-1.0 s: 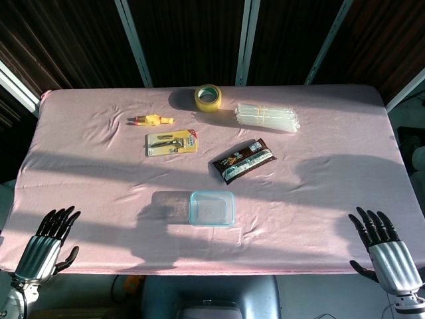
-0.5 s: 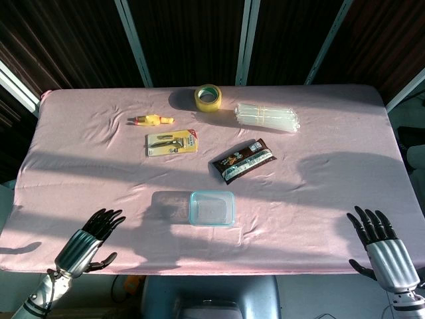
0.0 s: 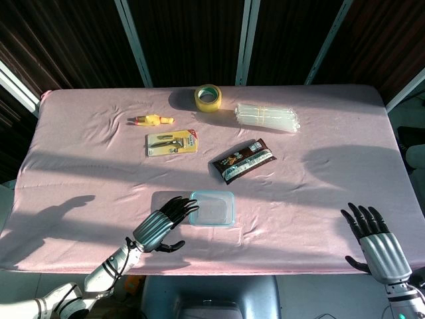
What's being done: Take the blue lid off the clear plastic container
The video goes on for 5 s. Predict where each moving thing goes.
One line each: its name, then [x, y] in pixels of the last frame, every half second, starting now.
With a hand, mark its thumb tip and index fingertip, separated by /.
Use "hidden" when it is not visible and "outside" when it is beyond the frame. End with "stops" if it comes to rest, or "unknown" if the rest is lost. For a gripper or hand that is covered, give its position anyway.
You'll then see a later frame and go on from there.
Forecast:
blue plastic lid: [212, 208] [212, 208] [212, 207] [218, 212] [225, 220] [228, 229] [230, 232] [229, 230] stops
clear plastic container: [212, 209] [212, 209] [212, 209] [218, 213] [225, 221] [228, 229] [230, 233] [229, 231] stops
left robot hand: [184, 242]/[199, 207] [196, 231]/[211, 198] [202, 227]/[217, 195] [208, 231]/[223, 197] [214, 239]/[229, 205] [217, 248]/[232, 213] [219, 250]/[236, 219] [218, 249]/[235, 217] stops
right robot hand: [346, 257]/[341, 211] [348, 258]/[344, 210] [350, 258]/[346, 210] [335, 257]/[325, 211] [297, 254]/[279, 220] [276, 245]/[260, 219] [255, 255]/[241, 235] [247, 254]/[239, 240] [245, 253]/[237, 239] [242, 251]/[235, 237] [242, 249]/[235, 233]

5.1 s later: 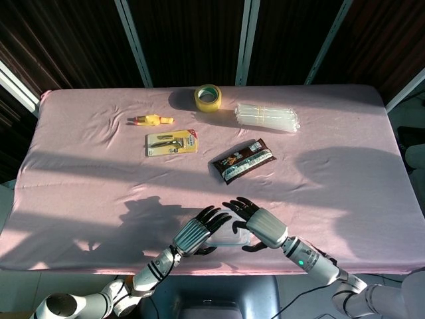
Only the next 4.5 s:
blue plastic lid: [227, 227] [225, 227] [223, 225] [222, 223] [221, 224] [221, 225] [227, 219] [236, 197] [268, 191] [278, 200]
left robot hand: [216, 247]/[231, 217] [214, 247]/[230, 218] [213, 246]/[227, 218] [211, 245]/[226, 219] [210, 246]/[227, 221] [209, 246]/[225, 221] [207, 245]/[224, 221] [199, 233]/[214, 207] [174, 227]/[185, 199] [145, 229]/[153, 198]
right robot hand: [242, 248]/[235, 232] [240, 243]/[234, 229] [240, 240]/[235, 228] [239, 233]/[236, 223] [238, 229]/[235, 220] [237, 227]/[238, 222] [240, 220]/[242, 217] [248, 208]/[252, 206] [277, 202]/[279, 200] [296, 221]/[284, 198]

